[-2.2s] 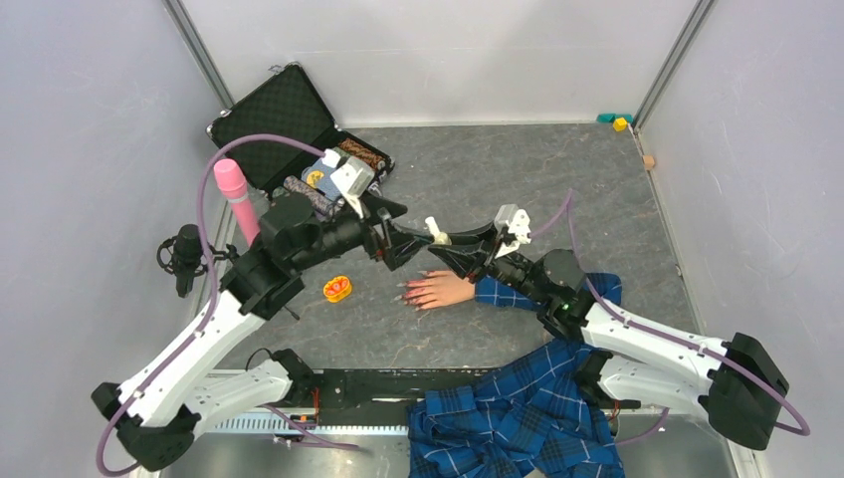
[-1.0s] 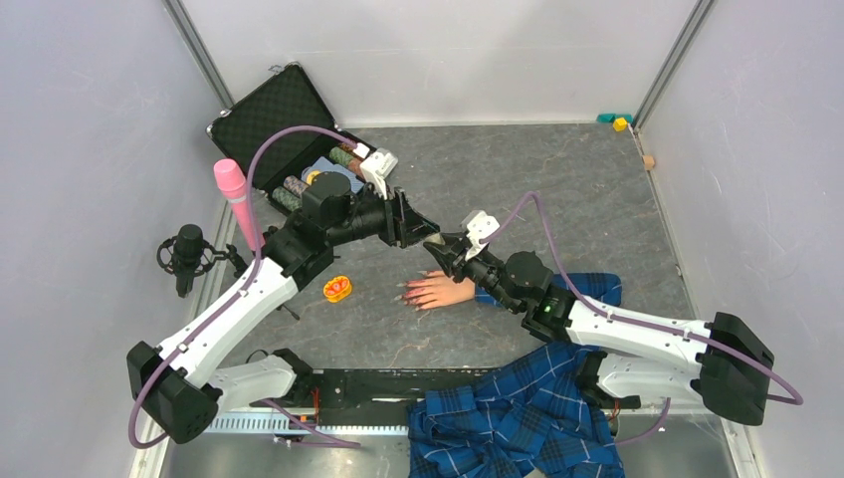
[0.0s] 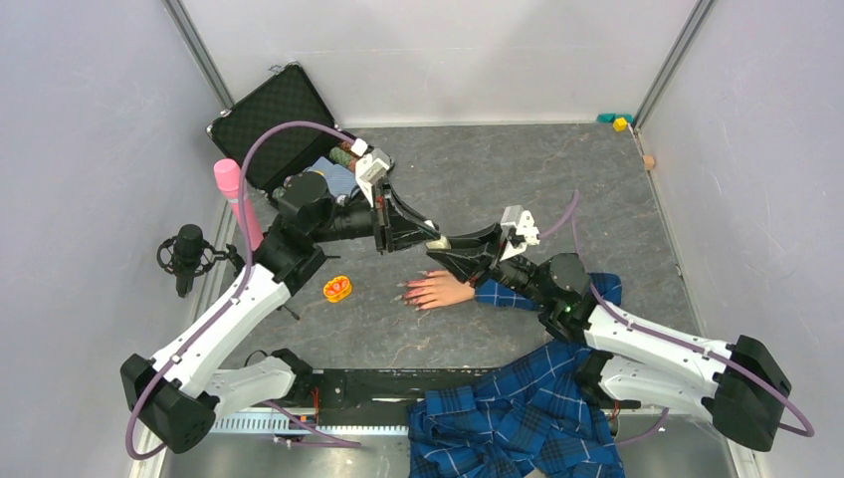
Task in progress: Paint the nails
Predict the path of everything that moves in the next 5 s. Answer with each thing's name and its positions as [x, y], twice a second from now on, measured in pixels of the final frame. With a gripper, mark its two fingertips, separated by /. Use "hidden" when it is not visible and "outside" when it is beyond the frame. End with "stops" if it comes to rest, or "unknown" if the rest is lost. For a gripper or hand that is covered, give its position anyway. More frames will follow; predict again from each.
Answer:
small nail polish bottle with white cap: [437, 238] [431, 258] [429, 265] [436, 261] [444, 257] [446, 257] [441, 255] [441, 254] [441, 252] [436, 254] [434, 266]
robot's left gripper: [440, 231]/[441, 234] [436, 254]/[435, 258] [436, 256]/[433, 272] [415, 225]/[428, 259] [412, 212]/[433, 230] [426, 230]/[443, 235] [432, 239]/[443, 241] [440, 244]/[443, 245] [443, 241]/[445, 241] [439, 241]/[440, 244] [440, 262]/[440, 266]
robot's right gripper: [429, 247]/[433, 239] [425, 270]/[425, 261] [424, 278]/[423, 268] [432, 258]/[435, 249] [441, 268]/[447, 261] [443, 264]/[450, 258] [440, 263]/[447, 257] [438, 261]/[445, 255] [439, 257]/[446, 250] [430, 260]/[433, 252] [427, 281]/[427, 272]

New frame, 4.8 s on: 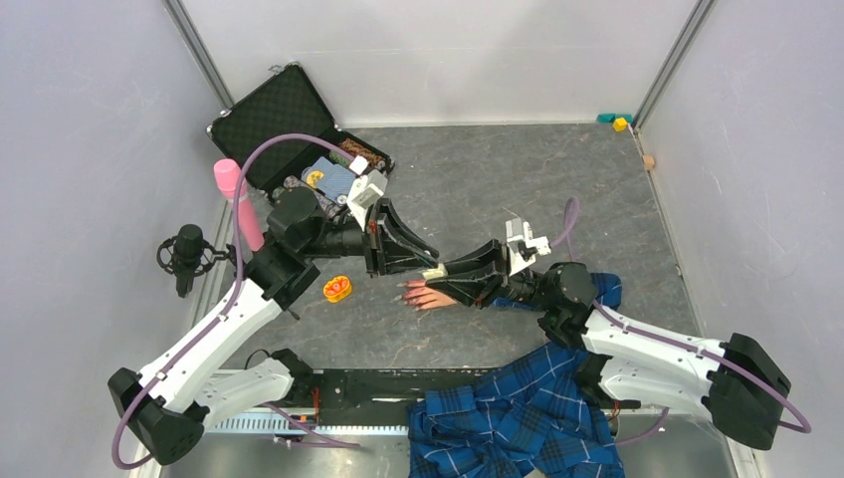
small nail polish bottle with white cap: [433, 268] [437, 263] [437, 255] [435, 250] [435, 248] [435, 249] [432, 251] [428, 265] [427, 277] [431, 264] [441, 254]
robot's left gripper: [440, 258]/[439, 262] [437, 240]/[438, 275] [417, 223]/[432, 238] [417, 226]/[432, 228] [425, 232]/[438, 233] [437, 236]/[438, 236] [439, 239]/[439, 239] [435, 260]/[435, 261] [437, 275]/[437, 276] [432, 249]/[441, 281] [408, 233]/[427, 258]
robot's right gripper: [427, 277]/[428, 268] [428, 275]/[430, 266] [433, 263]/[437, 256] [429, 256]/[435, 250] [430, 255]/[437, 249] [430, 256]/[437, 250] [429, 257]/[433, 250] [422, 278]/[421, 270] [421, 290]/[419, 281] [426, 275]/[428, 267] [438, 264]/[442, 257]

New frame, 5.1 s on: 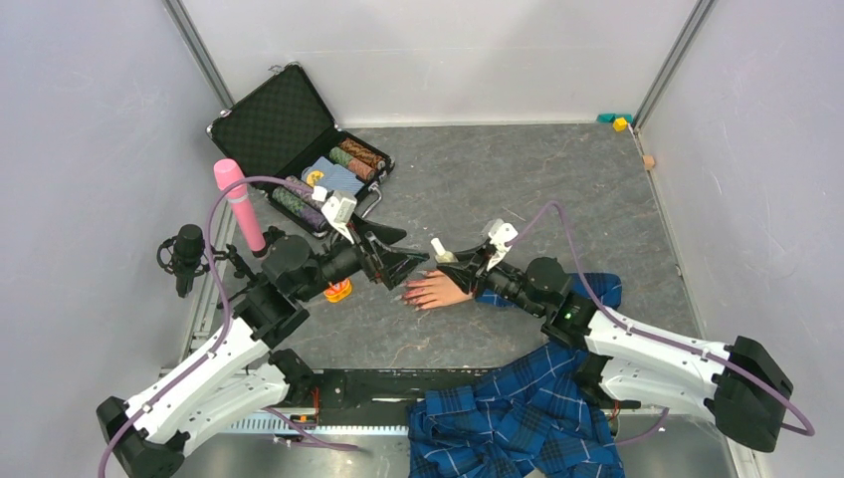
small nail polish bottle with white cap: [443, 252] [437, 258] [430, 254] [426, 253] [422, 253] [422, 268] [420, 280] [432, 264] stops
robot's left gripper: [407, 231]/[427, 251] [411, 243]/[431, 242] [419, 245]/[428, 243] [427, 243]/[428, 243] [423, 239]/[424, 239] [427, 255]/[427, 256] [427, 274]/[424, 289] [397, 242]/[415, 268] [410, 249]/[429, 251] [421, 254]/[430, 253] [425, 253]/[426, 253]
robot's right gripper: [439, 263]/[444, 256] [433, 262]/[440, 256] [426, 263]/[433, 257] [425, 265]/[432, 259] [419, 260]/[424, 253] [416, 277]/[417, 269] [416, 296]/[415, 287] [427, 276]/[429, 267] [430, 273]/[436, 266] [425, 267]/[432, 261] [424, 269]/[430, 263]

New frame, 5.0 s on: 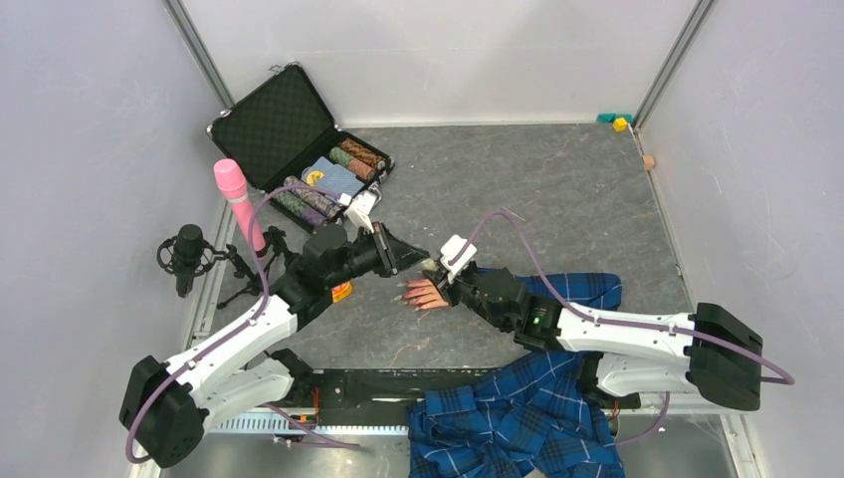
small nail polish bottle with white cap: [429, 263] [423, 259] [419, 269] [418, 277] [415, 275] [408, 264] [385, 256] [380, 262] stops
robot's left gripper: [425, 253]/[426, 252] [422, 255]/[423, 256] [419, 265]/[419, 266] [422, 261]/[425, 271] [423, 261]/[424, 263] [409, 241]/[411, 242] [375, 235]/[377, 235] [376, 243]/[378, 243] [373, 241]/[389, 241] [361, 235]/[394, 234] [339, 168]/[378, 166]
robot's right gripper: [424, 269]/[430, 263] [418, 272]/[421, 264] [413, 282]/[414, 274] [413, 288]/[414, 280] [413, 289]/[415, 281] [428, 279]/[449, 249] [490, 240]/[526, 225] [505, 236]/[543, 224] [506, 237]/[544, 225] [506, 238]/[544, 225] [538, 226]/[574, 222]

